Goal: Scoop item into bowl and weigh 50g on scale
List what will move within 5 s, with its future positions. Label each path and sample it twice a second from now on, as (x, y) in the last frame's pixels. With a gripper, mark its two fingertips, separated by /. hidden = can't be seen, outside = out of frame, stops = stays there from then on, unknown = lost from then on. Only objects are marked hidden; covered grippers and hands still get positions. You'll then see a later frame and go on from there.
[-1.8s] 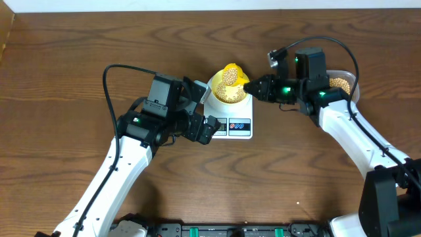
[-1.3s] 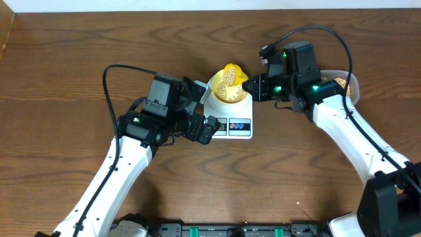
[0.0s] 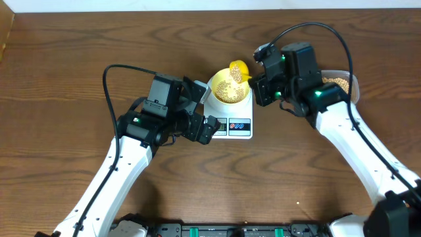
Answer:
yellow measuring scoop: (244, 75) (243, 75) (241, 72) (238, 70) (294, 63) (317, 68) (330, 76) (342, 84) (336, 86) (331, 88) (331, 89)
robot's right gripper: (251, 82)/(251, 82) (251, 82)/(251, 82) (250, 81)/(250, 81) (243, 80)/(243, 80) (294, 69)/(294, 69) (354, 84)/(354, 84) (347, 92)/(347, 92) (345, 95)/(345, 95) (329, 95)/(329, 95) (325, 94)/(325, 94) (329, 95)/(329, 95)

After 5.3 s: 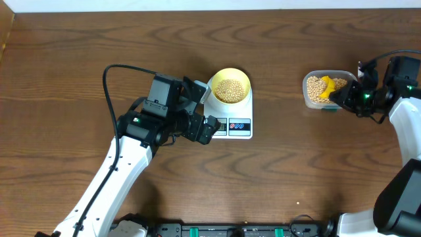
yellow measuring scoop: (332, 90) (331, 92) (330, 93) (330, 94) (332, 94) (334, 94) (337, 80) (313, 56) (282, 53) (255, 59) (246, 63)
robot's right gripper: (331, 96)/(331, 96) (329, 98)/(329, 98) (327, 101)/(327, 101) (328, 100)/(328, 100) (335, 99)/(335, 99) (334, 99)/(334, 99) (340, 91)/(340, 91) (323, 67)/(323, 67) (284, 57)/(284, 57) (262, 63)/(262, 63) (256, 65)/(256, 65)

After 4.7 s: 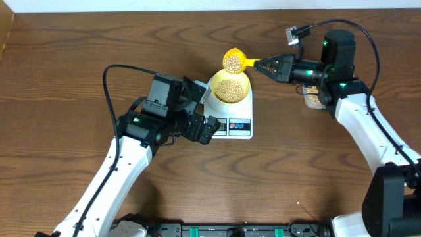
yellow measuring scoop: (245, 63) (247, 64) (245, 70) (243, 72) stops
robot's right gripper: (255, 64)/(255, 64) (255, 66)/(255, 66) (250, 75)/(250, 75) (250, 75)/(250, 75) (251, 74)/(251, 74) (251, 74)/(251, 74) (248, 76)/(248, 76) stops

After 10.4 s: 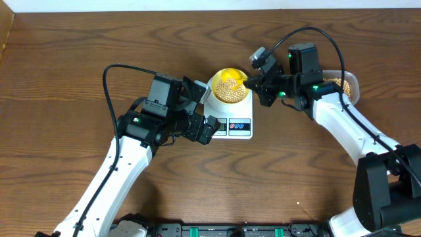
yellow measuring scoop: (239, 80) (237, 78) (240, 70) (274, 64) (313, 62) (356, 82) (354, 89) (353, 96) stops
robot's right gripper: (245, 83)/(245, 83) (244, 81)/(244, 81) (248, 74)/(248, 74) (275, 64)/(275, 64) (325, 65)/(325, 65) (362, 91)/(362, 91) (355, 92)/(355, 92) (348, 86)/(367, 104) (373, 106)/(400, 130) (394, 104)/outside (374, 155)/(409, 184)

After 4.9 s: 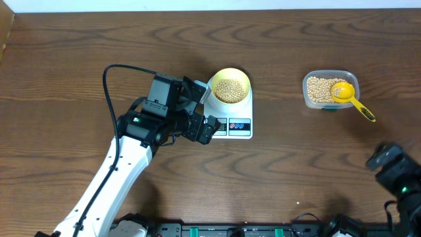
robot's right gripper: (383, 142)/(419, 172) (366, 165)/(401, 195) (361, 168)/(396, 197) (349, 170)/(382, 197) (370, 136)/(410, 156) (341, 127)/(383, 132) (332, 127)/(374, 129) (321, 132)/(360, 131) (318, 132)/(357, 131) stops

